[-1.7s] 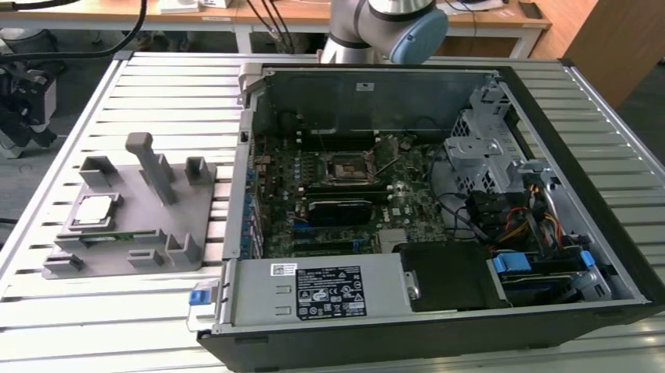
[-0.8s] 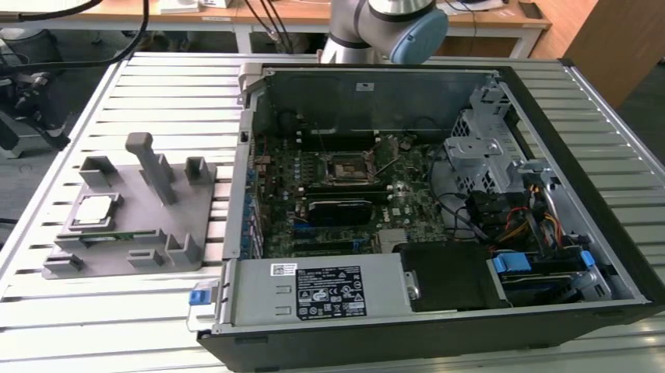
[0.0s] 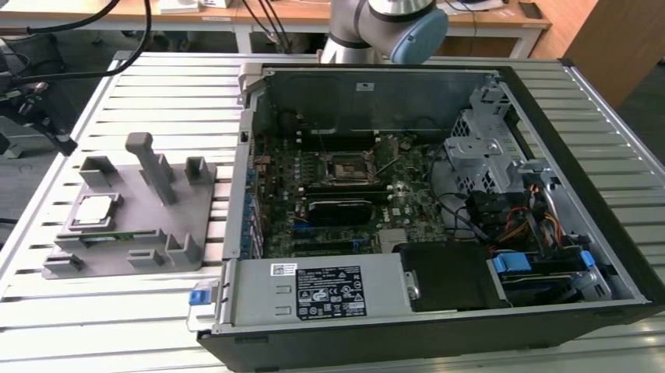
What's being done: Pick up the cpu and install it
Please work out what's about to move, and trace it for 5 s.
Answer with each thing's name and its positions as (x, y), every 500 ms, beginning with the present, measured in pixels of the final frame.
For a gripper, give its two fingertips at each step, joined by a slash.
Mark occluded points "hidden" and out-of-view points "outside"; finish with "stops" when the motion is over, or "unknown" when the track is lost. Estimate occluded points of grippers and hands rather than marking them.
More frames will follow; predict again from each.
gripper: (73, 161)/(13, 161) (74, 164)/(15, 164) (75, 167)/(16, 166) (77, 169)/(17, 169) (77, 169)/(18, 171) (79, 171)/(19, 173) (81, 172)/(22, 175) (83, 174)/(24, 177) stops

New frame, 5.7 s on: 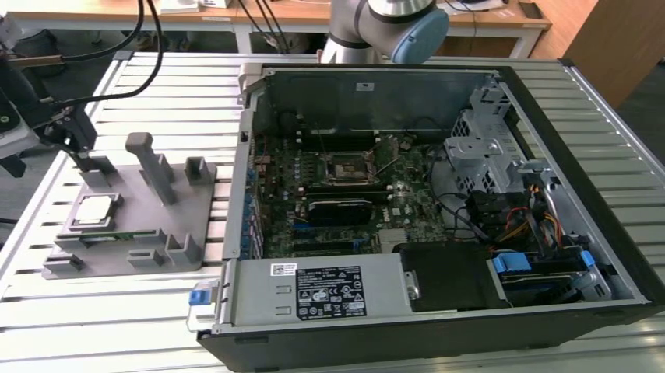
gripper: (90, 177)/(31, 182) (93, 182)/(35, 185) (96, 186)/(39, 189) (97, 190)/(42, 193) (99, 194)/(44, 197) (100, 195)/(45, 199) (101, 197)/(47, 200) (103, 198)/(49, 202) (105, 201)/(52, 205) stops

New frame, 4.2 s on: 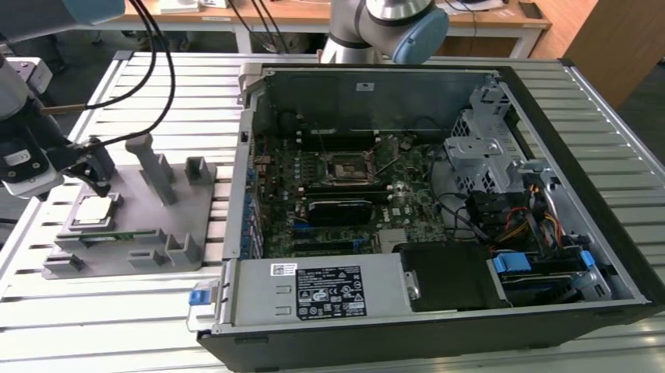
gripper: (105, 202)/(52, 206) (107, 204)/(54, 208) (108, 206)/(56, 209) (110, 208)/(58, 211) (112, 210)/(61, 214) (114, 212)/(64, 216) (115, 214)/(65, 217) (117, 216)/(68, 219) (119, 215)/(72, 218) (118, 215)/(79, 217) (118, 215)/(79, 218)

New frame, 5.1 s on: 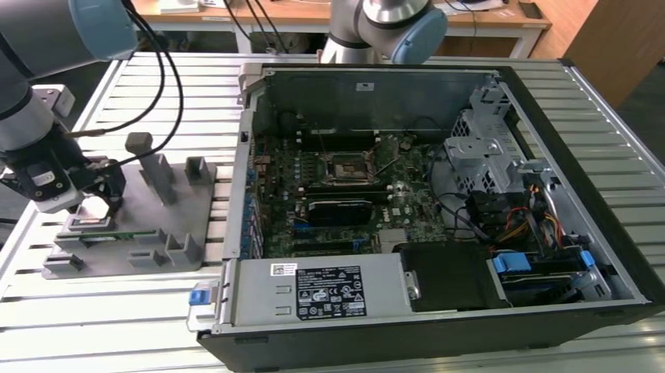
silver square CPU: (93, 210) (93, 210) (93, 210) (93, 210) (93, 210) (91, 209) (89, 206) (87, 204) (85, 202) stops
gripper: (118, 215)/(79, 218) (118, 216)/(79, 218) (117, 216)/(79, 218) (116, 217)/(79, 219) (113, 217)/(83, 219) (112, 216)/(82, 218) (110, 214)/(80, 215) (108, 212)/(78, 213) (107, 210)/(76, 212) stops

